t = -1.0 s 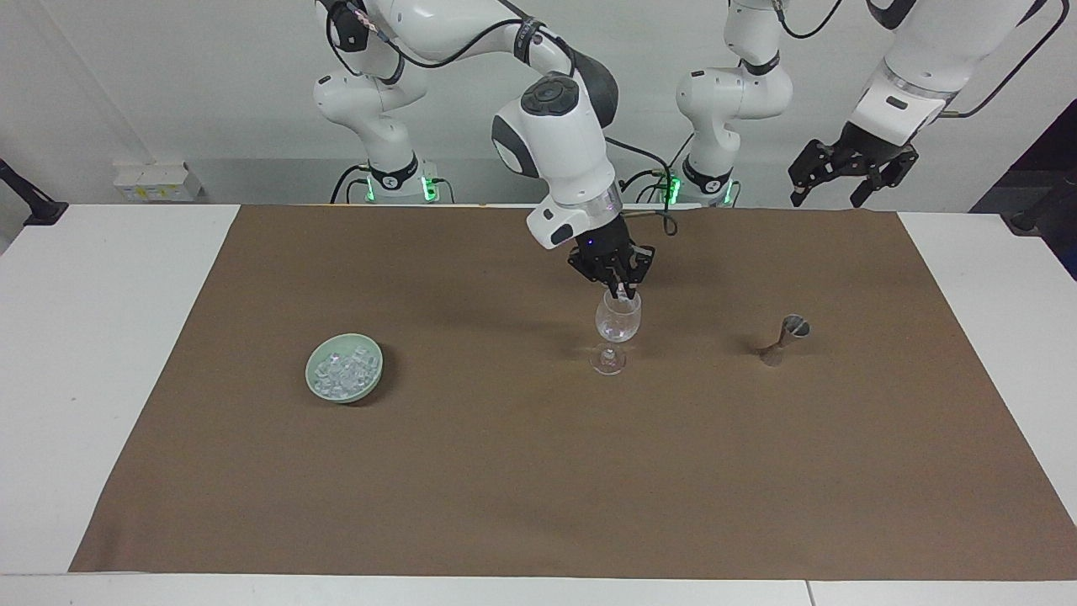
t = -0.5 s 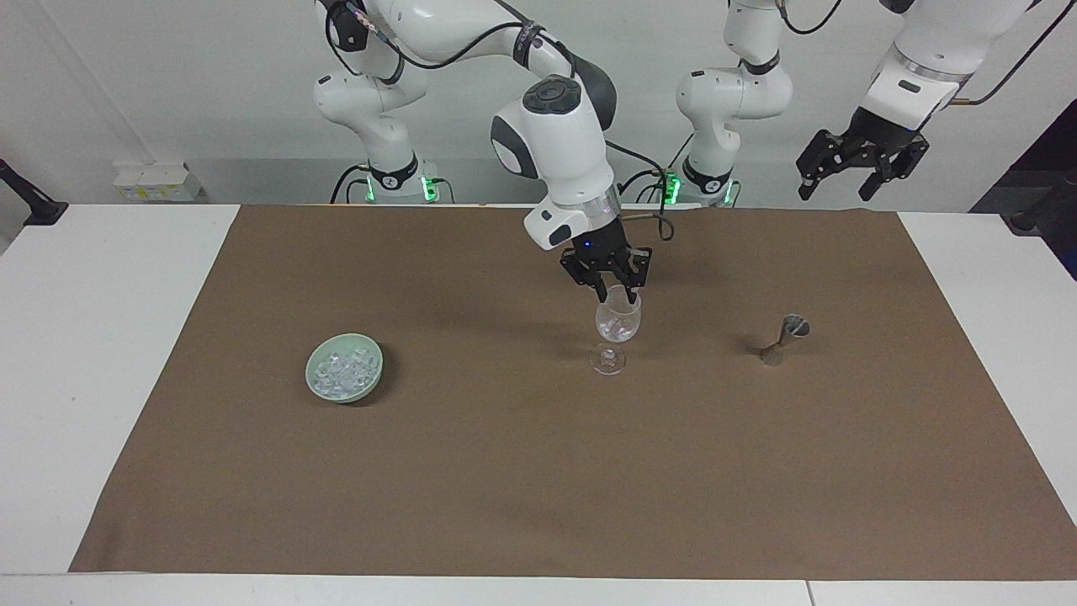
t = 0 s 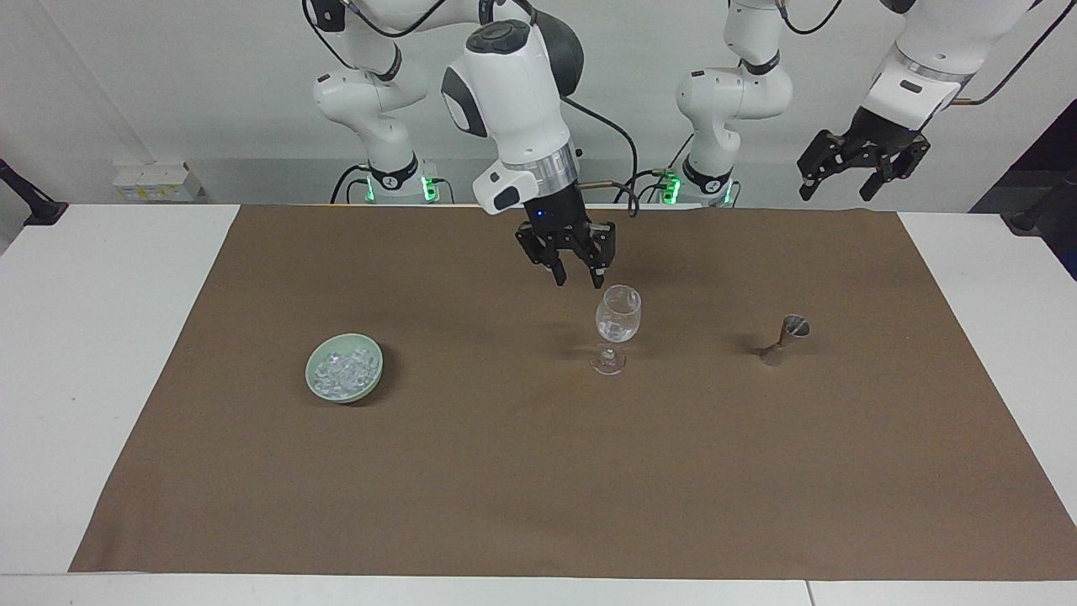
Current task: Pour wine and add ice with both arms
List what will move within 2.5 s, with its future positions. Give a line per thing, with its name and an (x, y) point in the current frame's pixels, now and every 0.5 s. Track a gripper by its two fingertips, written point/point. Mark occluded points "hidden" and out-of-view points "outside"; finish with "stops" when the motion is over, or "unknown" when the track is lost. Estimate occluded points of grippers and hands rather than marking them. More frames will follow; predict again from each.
robot's right gripper: (564, 283)/(599, 286) (482, 242)/(523, 247) (389, 213)/(449, 215) (330, 218)/(392, 220) (300, 225)/(362, 225) (285, 226)/(347, 227)

